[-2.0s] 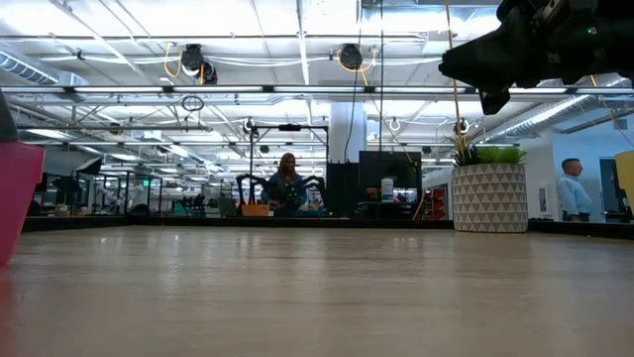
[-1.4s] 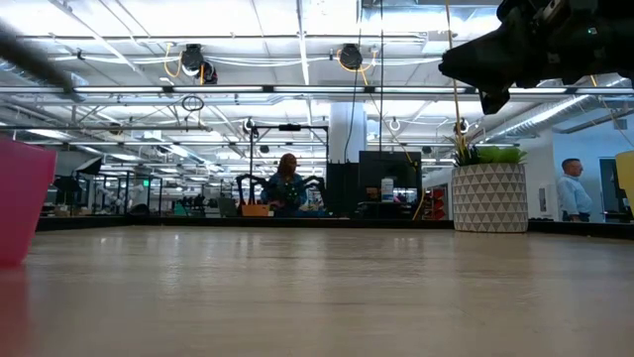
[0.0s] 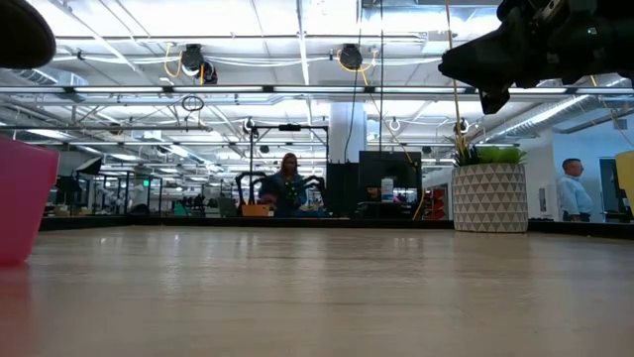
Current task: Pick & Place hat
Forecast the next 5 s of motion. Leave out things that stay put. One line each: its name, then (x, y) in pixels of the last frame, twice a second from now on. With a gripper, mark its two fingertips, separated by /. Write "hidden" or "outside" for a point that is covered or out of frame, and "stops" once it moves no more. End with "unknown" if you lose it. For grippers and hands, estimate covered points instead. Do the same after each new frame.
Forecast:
dark cap: (24, 36) (23, 65) (23, 94) (23, 123) (23, 123) (19, 125) (4, 134) hidden hidden hidden hidden

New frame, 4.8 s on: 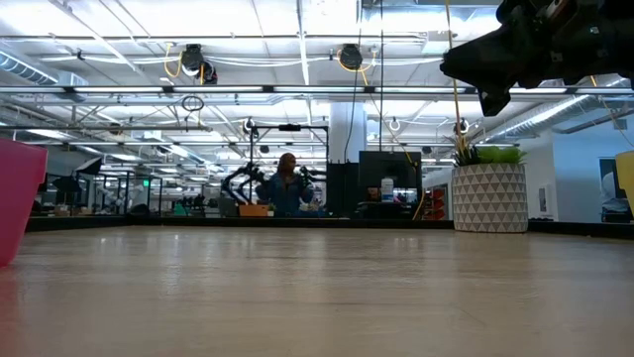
robot's left gripper: outside outside outside outside outside outside outside outside outside outside (2, 74)/outside

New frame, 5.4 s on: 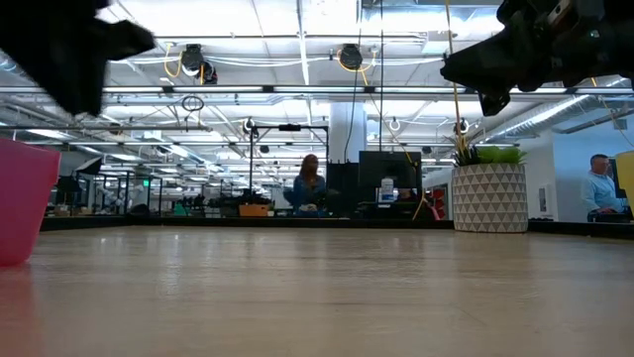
robot's left gripper: (79, 125)/(57, 124) (256, 71)/(253, 72) (257, 114)/(257, 114) (322, 40)/(322, 33) (321, 58)/(321, 53) (306, 71)/(307, 68) (287, 41)/(287, 40) outside (187, 26)/(187, 26) (169, 57)/(169, 57) (159, 100)/(159, 100)
robot's right gripper: (441, 66)/(438, 72) (443, 71)/(440, 77) (441, 77)/(438, 82) (440, 82)/(437, 86) (419, 85)/(419, 88) (420, 74)/(420, 74) (412, 28)/(412, 28) outside (469, 19)/(469, 19) (490, 49)/(490, 49) (488, 90)/(488, 90)

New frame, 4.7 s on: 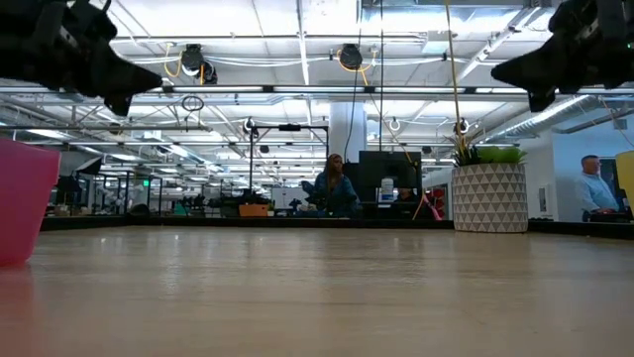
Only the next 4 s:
robot's left gripper: (166, 76)/(166, 76) (157, 91)/(157, 91) (156, 94)/(156, 94) (152, 92)/(152, 92) (151, 90)/(149, 89) stops
robot's right gripper: (489, 69)/(489, 69) (483, 98)/(483, 98) (484, 104)/(484, 104) (490, 114)/(490, 114) (491, 116)/(491, 116) (490, 108)/(490, 108) stops

